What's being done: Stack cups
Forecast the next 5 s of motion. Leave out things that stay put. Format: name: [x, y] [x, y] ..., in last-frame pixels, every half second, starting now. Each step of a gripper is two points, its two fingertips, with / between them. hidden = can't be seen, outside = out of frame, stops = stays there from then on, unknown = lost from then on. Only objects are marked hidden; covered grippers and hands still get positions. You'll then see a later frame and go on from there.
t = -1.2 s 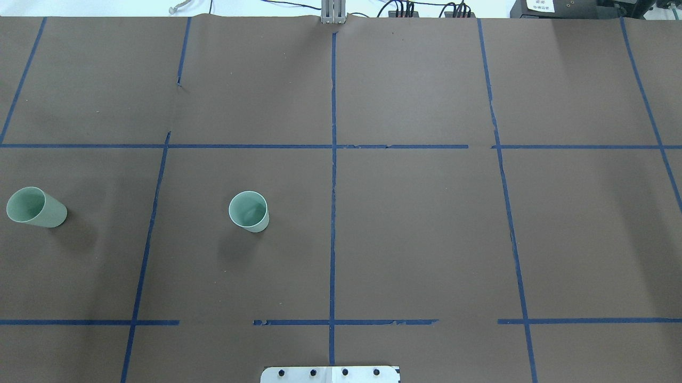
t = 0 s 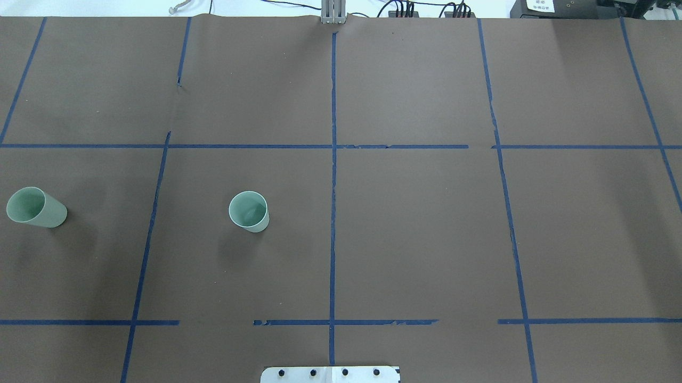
pale green cup: [36, 207] [36, 207] [36, 207] [38, 206] [44, 199] [96, 181] [198, 170] [237, 191] [246, 203] stops
black robot gripper: outside outside [28, 199]/[2, 207] [29, 203]/[10, 209] [28, 198]/[20, 202] [77, 181]/[71, 185] [181, 174]/[175, 177] [221, 196]/[215, 200] [235, 198]/[217, 207] [233, 189]/[191, 203] [139, 169]/[88, 172]

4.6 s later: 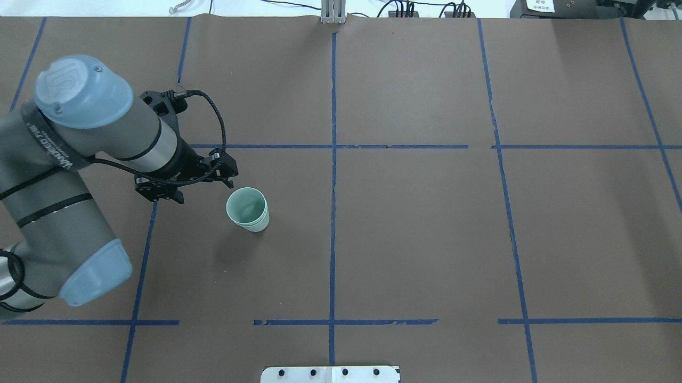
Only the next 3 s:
black robot gripper: [231, 185]/[182, 201] [113, 165]/[61, 164] outside outside outside outside outside

